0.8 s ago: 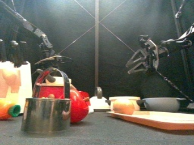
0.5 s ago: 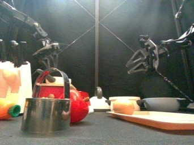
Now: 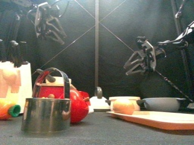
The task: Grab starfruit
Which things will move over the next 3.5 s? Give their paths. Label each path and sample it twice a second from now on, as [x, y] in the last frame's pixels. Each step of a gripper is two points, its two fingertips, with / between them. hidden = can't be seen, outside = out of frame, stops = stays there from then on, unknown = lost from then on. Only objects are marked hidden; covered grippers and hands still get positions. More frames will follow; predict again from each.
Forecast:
left gripper: [63, 44]/[66, 37] [66, 56]/[69, 52] [65, 69]/[70, 68] [49, 88]/[63, 86] [43, 97]/[60, 96] [40, 104]/[57, 104] [40, 107]/[55, 108] [43, 108]/[53, 109]
right gripper: [124, 68]/[126, 74] [121, 70]/[123, 77] [118, 72]/[121, 79] stops

